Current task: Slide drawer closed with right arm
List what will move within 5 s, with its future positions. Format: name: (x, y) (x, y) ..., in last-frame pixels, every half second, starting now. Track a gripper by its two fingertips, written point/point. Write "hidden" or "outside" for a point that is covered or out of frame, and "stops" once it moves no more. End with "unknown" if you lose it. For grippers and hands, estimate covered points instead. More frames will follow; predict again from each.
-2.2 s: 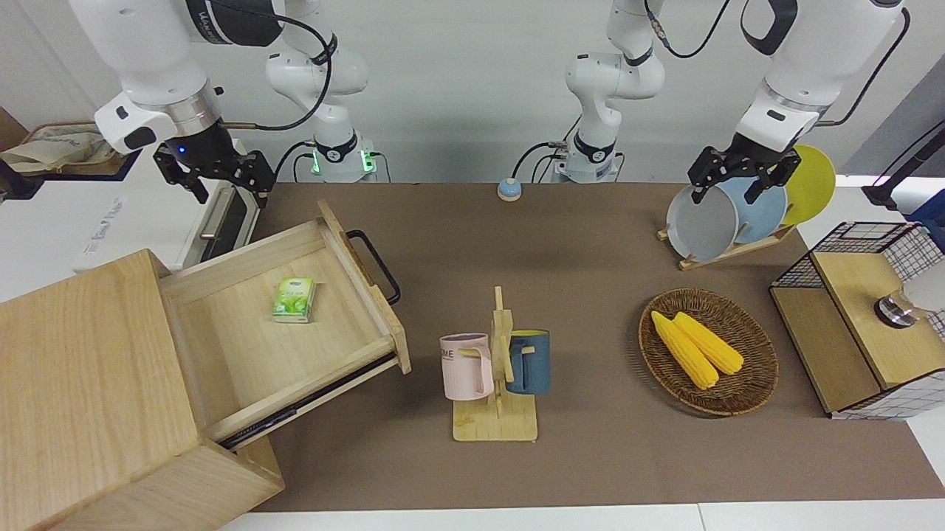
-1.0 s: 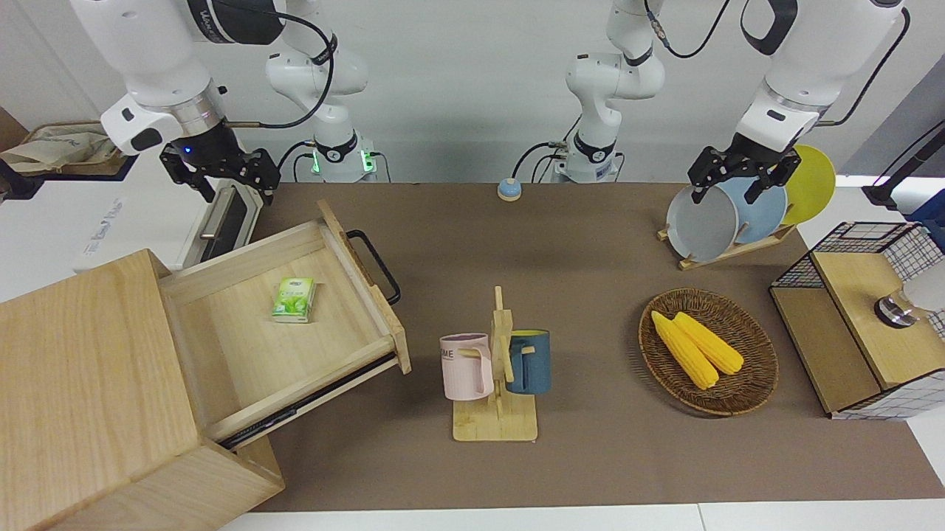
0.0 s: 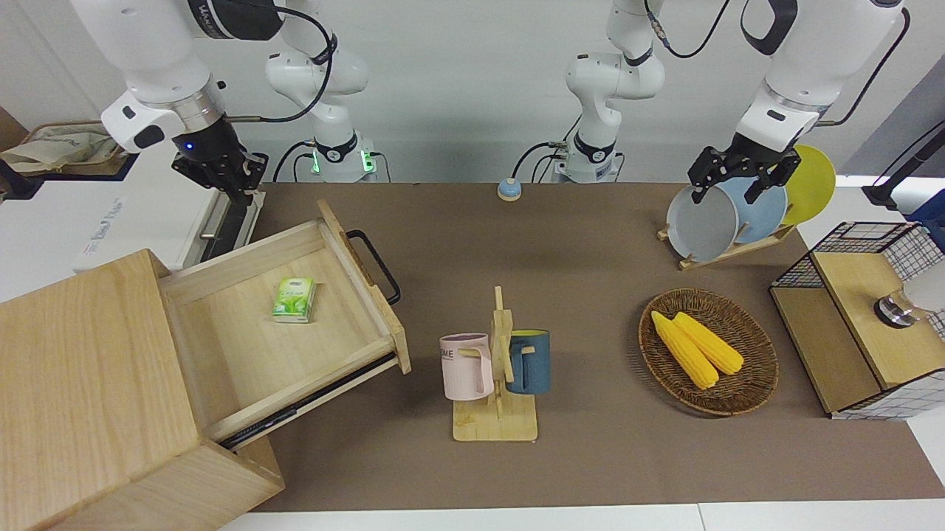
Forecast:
wooden drawer with black handle: (281, 324) (281, 324) (281, 324) (281, 324) (281, 324) (281, 324) (281, 324) (281, 324) (281, 324) (273, 328) (260, 333)
small green packet: (294, 299) (294, 299) (294, 299) (294, 299) (294, 299) (294, 299) (294, 299) (294, 299) (294, 299) (286, 303) (272, 308)
robot's right gripper: (245, 201)/(245, 201) (242, 183)/(242, 183) (262, 159)/(262, 159) (326, 159)/(326, 159) (379, 188)/(379, 188) (398, 211)/(398, 211) (405, 228)/(405, 228) (413, 248)/(413, 248) (405, 268)/(405, 268) (405, 280)/(405, 280) (392, 291)/(392, 291)

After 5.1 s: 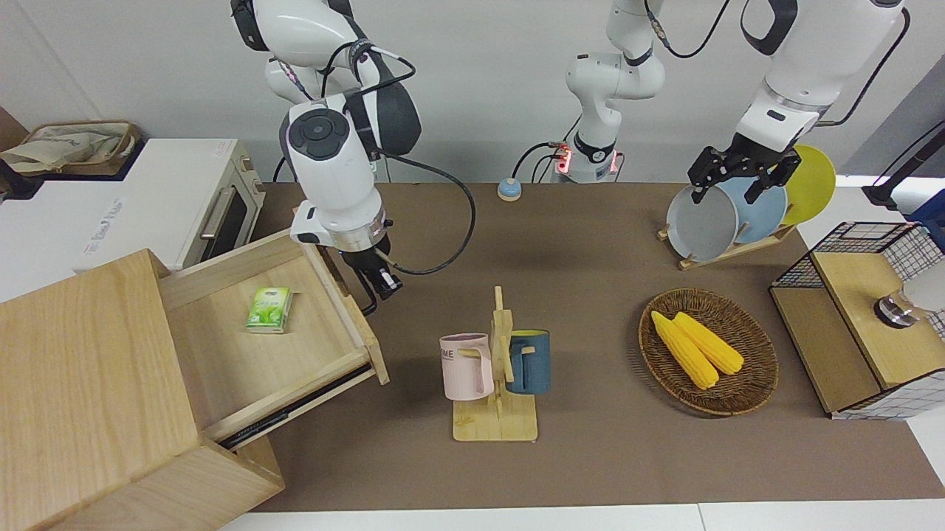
wooden drawer with black handle: (257, 335) (218, 353) (179, 370) (141, 388) (130, 394) stops
robot's right gripper: (383, 294)/(383, 294) (341, 305)/(341, 305) (299, 312)/(299, 312) (259, 316)/(259, 316) (246, 314)/(246, 314) (245, 312)/(245, 312) (258, 313)/(258, 313) (321, 293)/(321, 293) (333, 240)/(333, 240) (299, 203)/(299, 203) (287, 184)/(288, 184)

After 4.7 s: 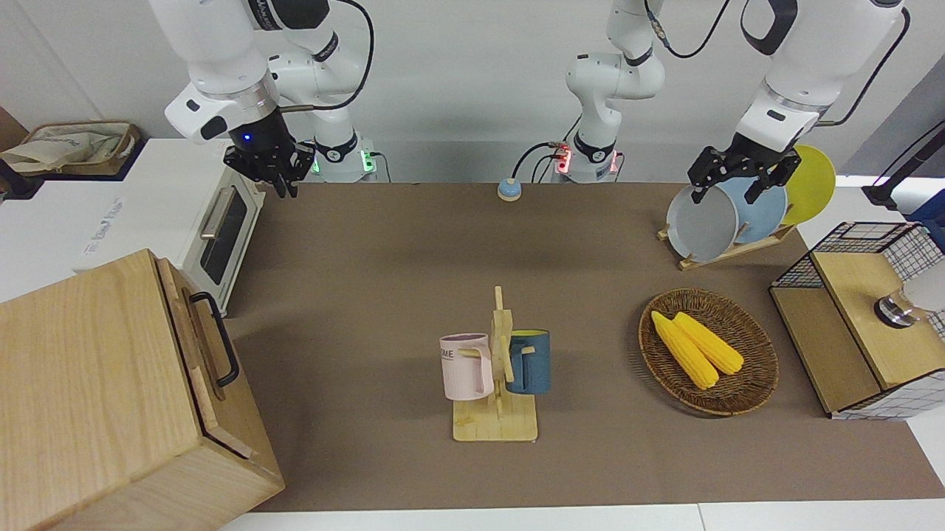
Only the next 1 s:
robot's right gripper: (290, 194)/(290, 194) (285, 185)/(290, 184) (252, 180)/(306, 180)

